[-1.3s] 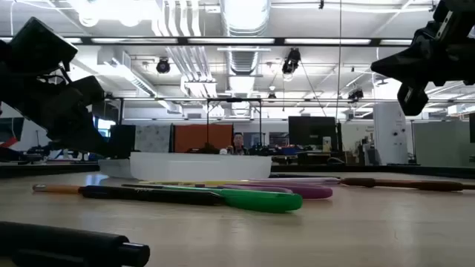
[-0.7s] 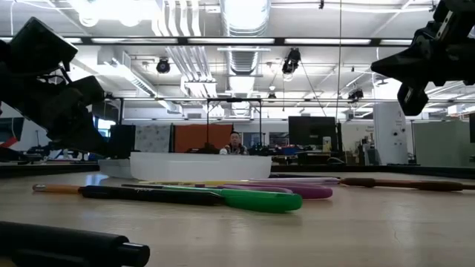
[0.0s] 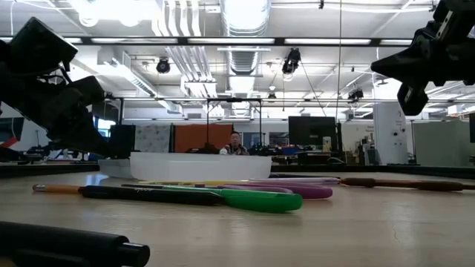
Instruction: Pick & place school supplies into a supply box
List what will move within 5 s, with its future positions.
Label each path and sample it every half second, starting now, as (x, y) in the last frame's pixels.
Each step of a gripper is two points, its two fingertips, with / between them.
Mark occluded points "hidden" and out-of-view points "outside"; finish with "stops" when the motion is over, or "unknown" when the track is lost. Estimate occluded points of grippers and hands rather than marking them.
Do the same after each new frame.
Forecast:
purple-handled scissors: (234, 188) (234, 188) (234, 188) (234, 188) (234, 188) (234, 188) (238, 188) (244, 187) (242, 166) (236, 133) (233, 145)
robot's left gripper: (114, 155)/(114, 155) (114, 155)/(114, 155) (124, 142)/(124, 142) (123, 139)/(123, 139) (123, 139)/(123, 139) (122, 140)/(122, 140) (117, 144)/(117, 144) (117, 144)/(117, 144) (117, 144)/(117, 144) (134, 111)/(134, 111) (151, 81)/(151, 81)
robot's right gripper: (370, 68)/(370, 68) (358, 72)/(358, 72) (380, 128)/(380, 128) (308, 100)/(308, 100) (312, 138)/(313, 142) (275, 143)/(275, 153) (277, 206)/(283, 203) (284, 213)/(285, 212) (296, 119)/(297, 120) (274, 127)/(272, 125) (255, 147)/(253, 146)

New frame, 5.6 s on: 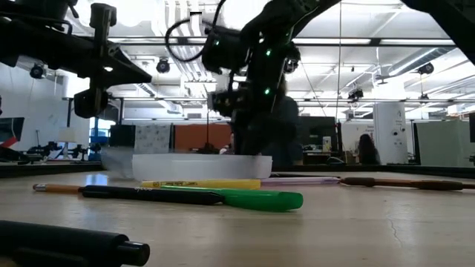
slim dark pen: (304, 177) (304, 177) (305, 177) (308, 177) (295, 165) (273, 146) (250, 127) (229, 152) (209, 158) (206, 142) hidden
robot's right gripper: (242, 168)/(238, 165) (283, 138)/(279, 136) (300, 164)/(309, 162) (308, 187)/(313, 183) (319, 184)/(319, 184) (311, 135)/(311, 135) (252, 130)/(252, 130) (228, 152)/(227, 152) (209, 158)/(208, 157) (211, 145)/(210, 145) (222, 132)/(219, 128)

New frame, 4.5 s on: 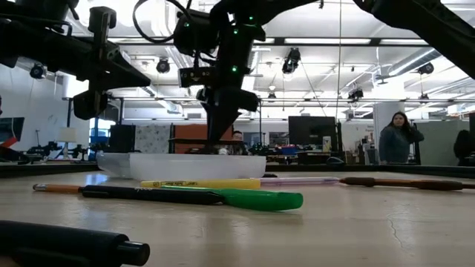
brown pen: (409, 184) (409, 184) (409, 184) (408, 184) (406, 184) (404, 183) (359, 158) (293, 120) hidden hidden hidden
light pink pen: (294, 181) (294, 181) (294, 181) (294, 181) (292, 181) (291, 180) (288, 180) (284, 180) stops
robot's right gripper: (211, 145)/(210, 145) (222, 132)/(219, 128) (268, 129)/(264, 130) (307, 130)/(301, 132) (395, 158)/(385, 159) (395, 191)/(392, 189) (376, 177)/(376, 177) (250, 124)/(249, 124) (204, 141)/(203, 140) (206, 138)/(202, 135) (242, 97)/(244, 97)

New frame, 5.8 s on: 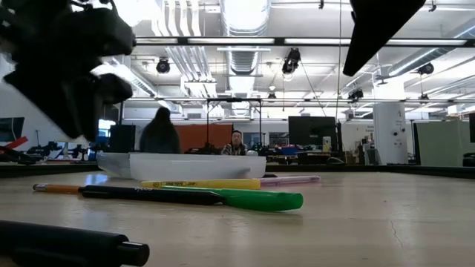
orange pencil: (119, 191) (119, 191) (114, 164) (102, 98) (191, 145) hidden hidden hidden hidden hidden hidden
green pen: (232, 197) (232, 197) (243, 197) (268, 196) (273, 195) stops
black pen with white logo: (151, 195) (151, 195) (149, 195) (142, 194) stops
robot's left gripper: (92, 140)/(80, 138) (77, 193)/(61, 196) (60, 210)/(58, 210) (88, 98)/(88, 98) (177, 115)/(177, 115) (186, 110)/(186, 110) (162, 95)/(162, 95) (158, 110)/(161, 106) (168, 111)/(170, 106) (179, 114)/(177, 110) (176, 107)/(175, 103)
robot's right gripper: (347, 76)/(348, 76) (334, 90)/(339, 88) (334, 97)/(340, 95) (327, 90)/(339, 89) (319, 84)/(336, 86) (324, 82)/(340, 85) (293, 120)/(311, 121) (262, 142)/(278, 147) (255, 133)/(270, 136) (286, 119)/(299, 119) (266, 117)/(281, 119)

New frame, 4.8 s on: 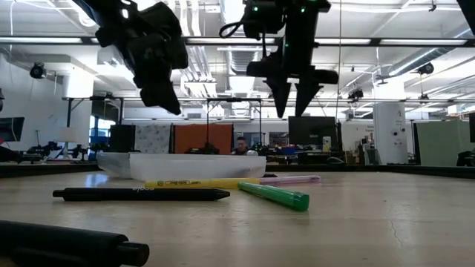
slim dark pen: hidden hidden hidden hidden hidden (222, 124) (212, 145) hidden hidden hidden hidden
robot's left gripper: (177, 112)/(177, 108) (174, 94)/(174, 90) (168, 73)/(168, 67) (151, 84)/(151, 79) (148, 81)/(148, 76) (147, 79)/(147, 74) (147, 79)/(147, 73) (148, 79)/(147, 73) (138, 84)/(137, 78) (111, 55)/(105, 46) (76, 47)/(63, 33)
robot's right gripper: (281, 119)/(296, 119) (263, 143)/(277, 144) (252, 171)/(266, 170) (259, 179)/(267, 178) (260, 170)/(261, 170) (234, 129)/(234, 129) (226, 148)/(226, 148) (214, 144)/(210, 140) (249, 123)/(254, 121) (296, 113)/(297, 110) (342, 79)/(347, 81)

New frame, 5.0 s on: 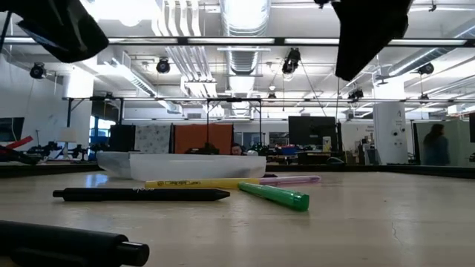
black click pen: (67, 243) (67, 243) (67, 243) (67, 243) (88, 209) (141, 137) (190, 116) hidden hidden hidden hidden
robot's left gripper: (76, 47)/(63, 33) (6, 106)/outside outside (8, 203)/outside outside (144, 131)/(144, 130) (190, 135)/(191, 135) (195, 132)/(202, 126) (177, 75)/(173, 58) (140, 122)/(132, 105) (122, 107)/(113, 86)
robot's right gripper: (342, 79)/(347, 81) (386, 98)/(387, 98) (403, 111)/(402, 110) (408, 123)/(407, 121) (409, 124)/(407, 122) (407, 104)/(410, 103) (407, 99)/(411, 97) (395, 101)/(399, 100) (352, 129)/(350, 128) (339, 132)/(329, 128) (296, 153)/(288, 149)

